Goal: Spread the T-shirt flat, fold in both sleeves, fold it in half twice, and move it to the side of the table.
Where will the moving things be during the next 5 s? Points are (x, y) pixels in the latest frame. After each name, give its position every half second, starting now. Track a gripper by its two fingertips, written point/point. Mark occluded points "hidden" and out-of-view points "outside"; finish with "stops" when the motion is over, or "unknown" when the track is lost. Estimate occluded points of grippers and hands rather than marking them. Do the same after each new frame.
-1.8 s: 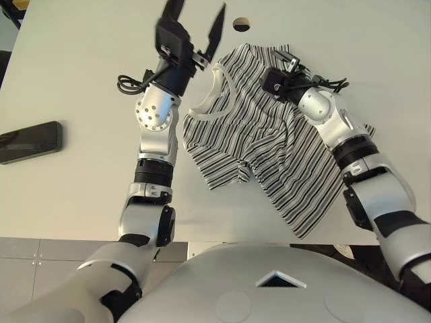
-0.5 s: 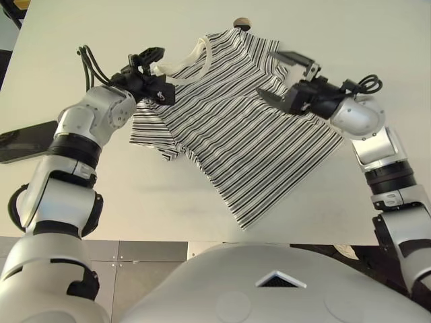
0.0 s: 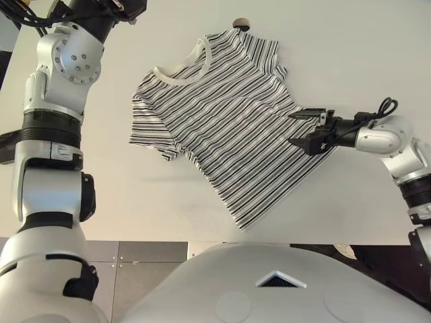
black-and-white striped T-shirt: (232, 122) (231, 143) (231, 155) (241, 150) (269, 135) stops
left gripper: outside outside outside outside (154, 0)/(182, 0) (139, 67)/(168, 66) (155, 77)/(174, 78) (171, 87)/(180, 90) (180, 89)/(184, 91) (179, 81)/(185, 84) (176, 76)/(184, 79)
right gripper: (288, 116)/(288, 140) (276, 132)/(281, 157) (266, 101)/(268, 130) (282, 45)/(272, 75) (335, 51)/(319, 75) outside outside (327, 0)/(288, 0) (322, 0)/(283, 0) (318, 0)/(279, 0) (316, 0)/(277, 0)

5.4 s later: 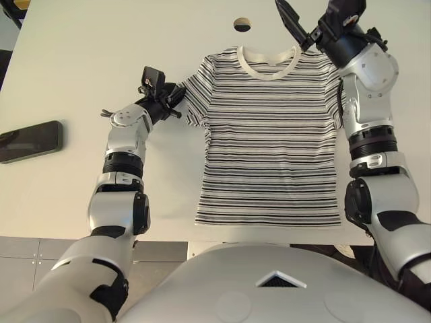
left gripper: (178, 85)/(187, 88) (182, 78)/(186, 81) (203, 68)/(207, 70) (232, 68)/(239, 71) (230, 71)/(245, 76) (224, 55)/(238, 60) (222, 58)/(236, 61) (222, 60)/(236, 64) (222, 60)/(236, 64) (221, 54)/(236, 59) (208, 117)/(212, 126)
right gripper: (315, 0)/(275, 0) (315, 0)/(273, 0) (325, 0)/(284, 0) (351, 19)/(317, 23) (378, 67)/(356, 81) (354, 90)/(341, 103) (348, 90)/(344, 95) (343, 70)/(339, 74) (315, 71)/(312, 75) (301, 63)/(292, 73) (323, 130)/(319, 142)

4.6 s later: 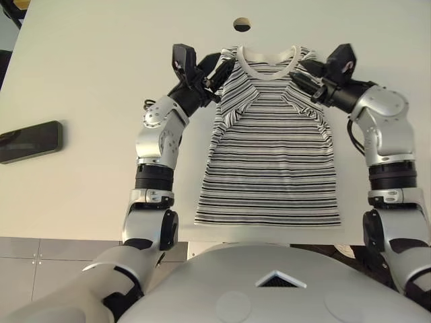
black-and-white striped T-shirt: (269, 139) (269, 141) (268, 141) (268, 142) (268, 145) (268, 153) (269, 135) (268, 122) (267, 119) (266, 120) (266, 125)
left gripper: (221, 52)/(236, 58) (205, 133)/(207, 143) (201, 190)/(195, 203) (213, 207)/(207, 217) (219, 210)/(217, 214) (226, 198)/(226, 204) (231, 92)/(235, 99) (215, 69)/(219, 74) (201, 69)/(209, 77) (199, 26)/(214, 46) (215, 62)/(221, 74)
right gripper: (299, 61)/(289, 73) (329, 147)/(326, 160) (336, 199)/(340, 212) (319, 205)/(326, 214) (322, 207)/(325, 212) (331, 194)/(334, 201) (338, 126)/(336, 134) (331, 81)/(328, 88) (323, 74)/(314, 81) (337, 33)/(323, 50) (311, 93)/(305, 108)

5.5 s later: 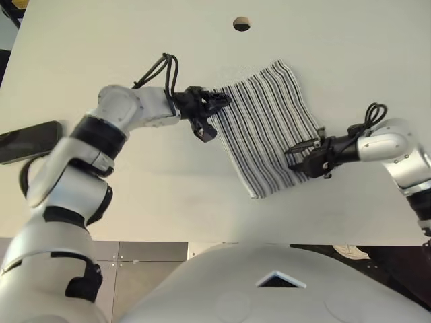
black-and-white striped T-shirt: (265, 130) (264, 135) (264, 135) (264, 135) (263, 136) (262, 136) (261, 139) (261, 143) stops
left gripper: (232, 99)/(228, 102) (228, 63)/(228, 79) (218, 68)/(218, 99) (216, 167)/(210, 193) (234, 167)/(227, 192) (240, 176)/(234, 188) (237, 172)/(233, 178) (230, 158)/(227, 165) (222, 145)/(222, 152) (216, 111)/(219, 120) (211, 71)/(218, 83)
right gripper: (284, 153)/(288, 167) (280, 132)/(279, 151) (323, 118)/(319, 145) (338, 140)/(340, 167) (309, 138)/(319, 164) (300, 148)/(310, 162) (300, 151)/(307, 160) (304, 148)/(307, 158) (308, 144)/(307, 156) (303, 115)/(298, 130) (297, 80)/(288, 97)

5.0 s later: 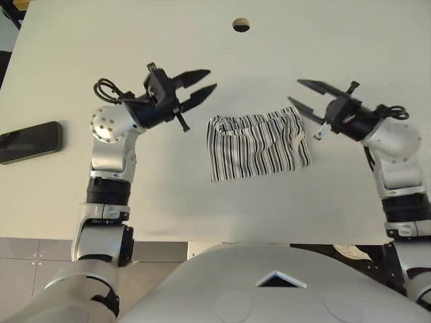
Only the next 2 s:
black-and-white striped T-shirt: (258, 145) (258, 145) (259, 141) (325, 125) (392, 109)
left gripper: (211, 71)/(218, 83) (231, 152)/(231, 162) (230, 143)/(230, 153) (229, 103)/(234, 115) (228, 63)/(238, 76)
right gripper: (297, 80)/(288, 97) (263, 114)/(261, 129) (277, 102)/(274, 115) (329, 90)/(322, 105) (381, 78)/(371, 94)

